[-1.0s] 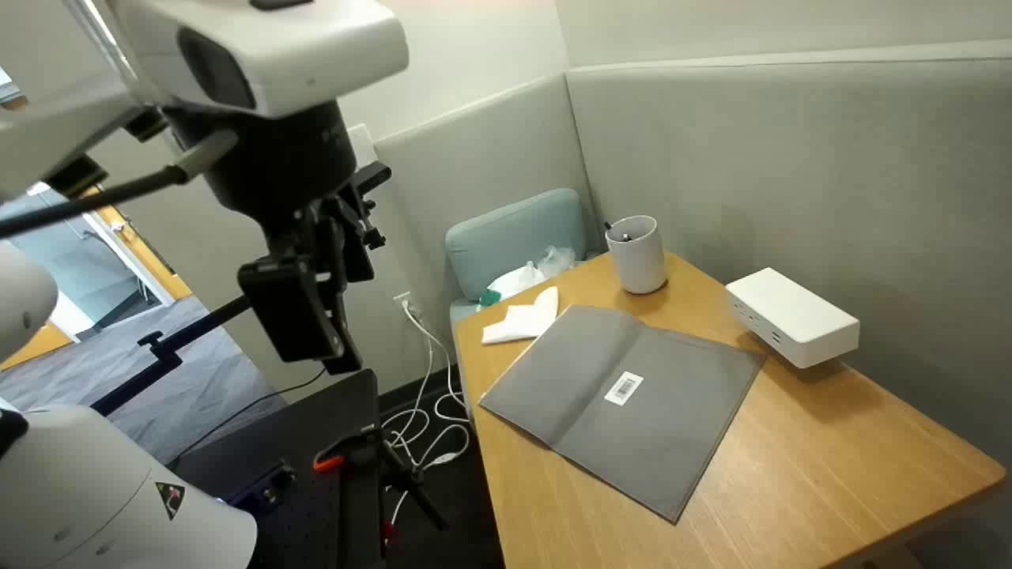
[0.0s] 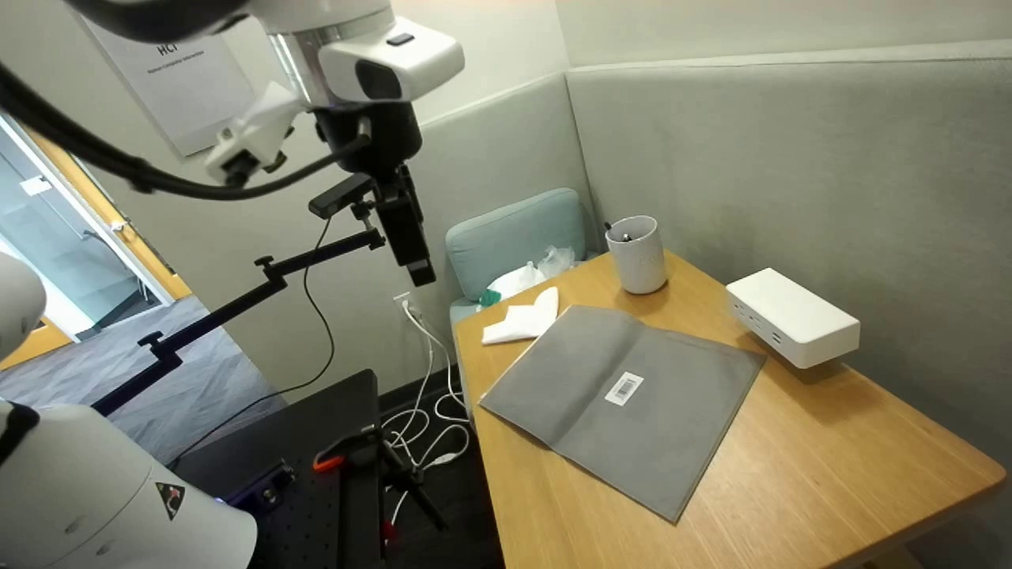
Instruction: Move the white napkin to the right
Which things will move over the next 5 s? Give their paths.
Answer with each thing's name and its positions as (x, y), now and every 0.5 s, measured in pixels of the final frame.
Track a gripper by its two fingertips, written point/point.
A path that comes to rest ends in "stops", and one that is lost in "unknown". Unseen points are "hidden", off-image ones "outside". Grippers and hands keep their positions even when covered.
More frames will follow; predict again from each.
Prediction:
white napkin: (523, 319) (523, 319) (523, 319) (523, 319) (523, 319) (524, 319) (525, 316) (526, 310) (520, 290) (548, 285) (593, 307)
gripper: (426, 281)/(414, 235) (478, 276)/(461, 244) (493, 306)/(475, 278) (497, 293)/(478, 267) (516, 290)/(498, 265) (530, 313)/(514, 289) (542, 324)/(529, 304) (544, 314)/(540, 309) (536, 298)/(535, 298) (554, 277)/(554, 277) (626, 321)/(626, 320)

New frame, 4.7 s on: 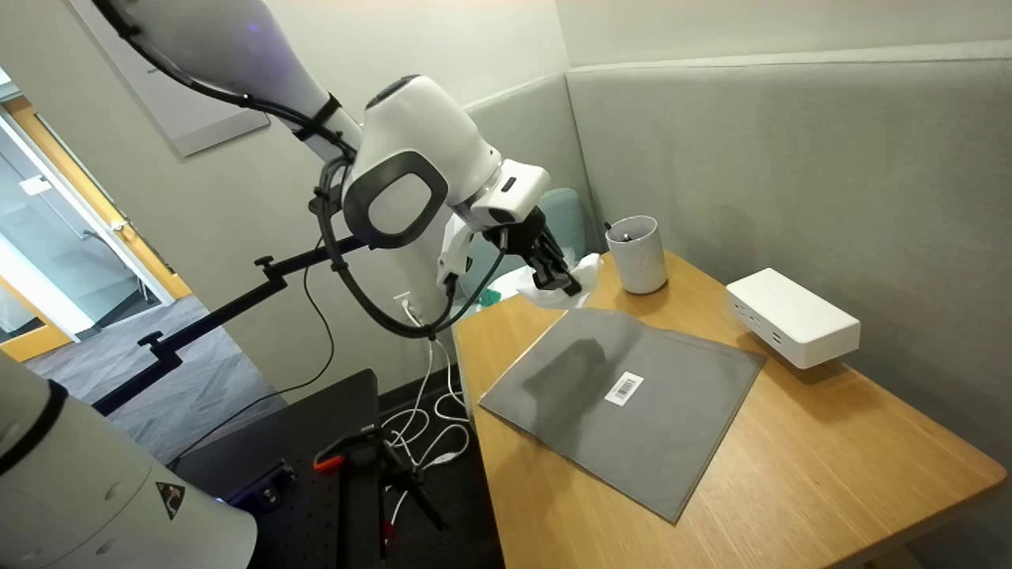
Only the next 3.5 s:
white napkin: (560, 284) (609, 319) (659, 353) (699, 382) (772, 422) (807, 455) (819, 469) (822, 471)
gripper: (575, 288)/(574, 288) (651, 332)/(651, 331) (684, 374)/(684, 373) (694, 385)/(694, 384) (784, 439)/(784, 437) (810, 466)/(810, 456) (813, 489)/(815, 427) (759, 460)/(760, 376)

